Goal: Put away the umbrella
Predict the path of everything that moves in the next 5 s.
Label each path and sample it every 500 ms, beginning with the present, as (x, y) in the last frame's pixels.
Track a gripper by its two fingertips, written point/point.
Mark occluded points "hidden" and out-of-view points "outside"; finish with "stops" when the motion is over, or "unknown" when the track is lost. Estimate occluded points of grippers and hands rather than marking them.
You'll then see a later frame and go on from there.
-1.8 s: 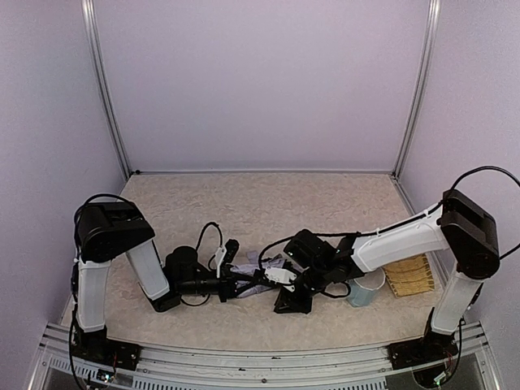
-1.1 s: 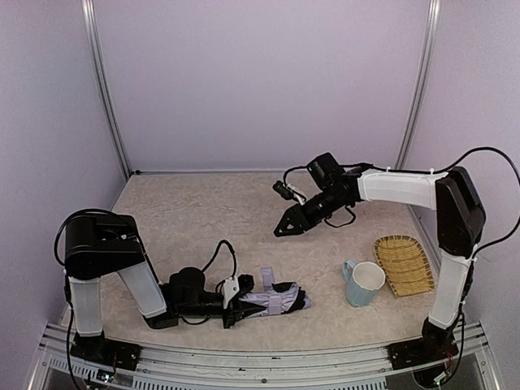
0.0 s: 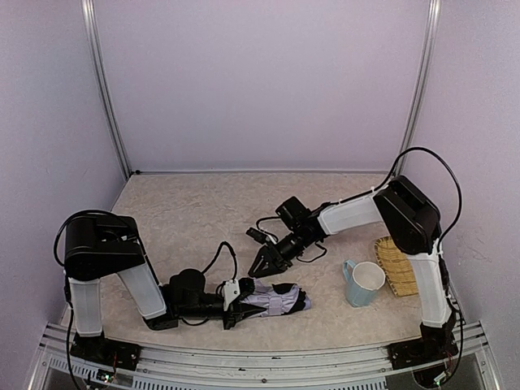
folded lavender umbrella: (275, 301) (277, 313) (279, 321) (279, 321) (279, 321) (276, 304) (270, 286) (267, 282) (266, 283) (264, 281) (262, 279)
robot's left gripper: (261, 304)/(263, 310) (261, 310)/(262, 316) (264, 322)/(264, 328) (264, 322)/(265, 329) (264, 322)/(265, 329) (263, 308)/(264, 314) (256, 283)/(258, 288) (254, 284)/(256, 287) (254, 282)/(256, 285) (239, 271)/(246, 277) (238, 258)/(248, 282)
robot's right gripper: (251, 275)/(256, 276) (261, 280)/(261, 280) (268, 269)/(276, 257) (269, 295)/(275, 276) (271, 288)/(271, 288) (268, 252)/(269, 252) (262, 265)/(262, 265) (265, 282)/(265, 281) (266, 283)/(266, 283) (265, 276)/(265, 276) (263, 275)/(263, 274)

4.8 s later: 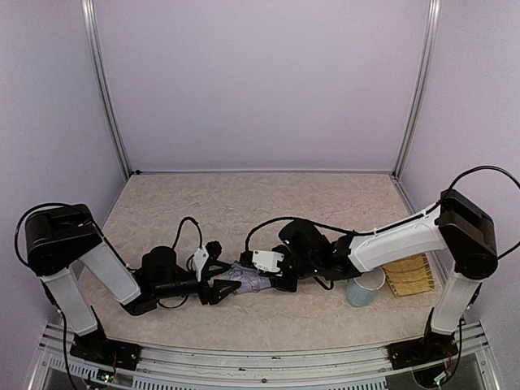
folded lavender umbrella: (261, 279) (263, 278) (266, 275) (270, 273) (274, 277) (276, 281) (277, 280) (278, 277) (279, 271) (279, 265) (273, 261)
robot's left gripper: (230, 267)/(240, 284) (247, 262)/(255, 290) (261, 258)/(264, 291) (266, 255)/(269, 281) (254, 244)/(261, 274) (260, 260)/(267, 294) (275, 265)/(276, 295) (275, 273)/(276, 280) (275, 266)/(275, 274) (273, 265)/(274, 273) (262, 262)/(265, 269)
robot's right gripper: (263, 275)/(263, 275) (264, 274)/(264, 274) (265, 274)/(265, 274) (270, 269)/(270, 269) (271, 272)/(271, 271) (276, 283)/(276, 283) (276, 280)/(276, 280) (276, 279)/(276, 279) (278, 287)/(279, 278) (291, 297)/(292, 289) (285, 258)/(297, 255)

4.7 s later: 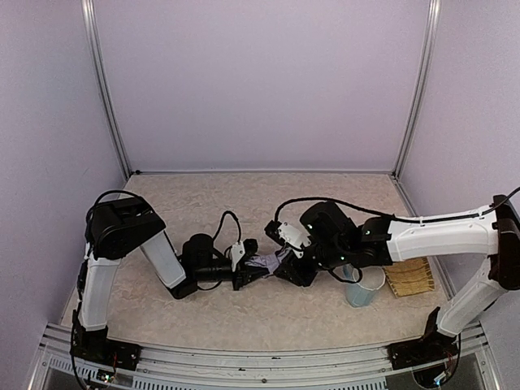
folded lavender umbrella: (275, 262) (271, 259) (271, 260) (271, 260) (270, 261) (265, 261) (262, 260) (262, 259) (271, 267) (275, 277) (269, 280)
robot's left gripper: (266, 262)/(268, 270) (260, 262)/(263, 269) (260, 262)/(263, 269) (260, 262)/(263, 269) (260, 263)/(263, 270) (250, 265)/(255, 280) (249, 266)/(250, 270) (249, 264)/(251, 268) (255, 268)/(256, 274) (248, 271)/(251, 306) (227, 262)/(237, 297)
robot's right gripper: (276, 273)/(285, 262) (280, 260)/(291, 260) (264, 260)/(271, 261) (266, 266)/(266, 266) (266, 271)/(266, 271) (267, 267)/(267, 267) (266, 267)/(267, 267) (276, 268)/(278, 267) (282, 249)/(287, 244) (283, 261)/(292, 248) (270, 292)/(273, 261)

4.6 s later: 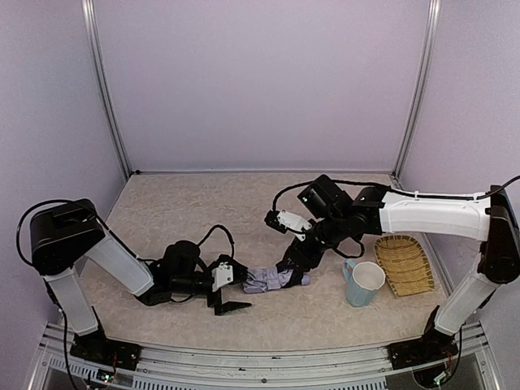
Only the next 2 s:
folded lavender umbrella: (275, 279) (268, 280) (261, 281) (257, 297) (259, 289)
robot's left gripper: (247, 269)/(250, 304) (222, 263)/(232, 296) (195, 244)/(213, 272) (182, 247)/(205, 267) (190, 250)/(210, 271)
robot's right gripper: (282, 266)/(291, 251) (269, 292)/(271, 262) (262, 283)/(263, 274) (254, 299)/(256, 298) (249, 272)/(261, 263)

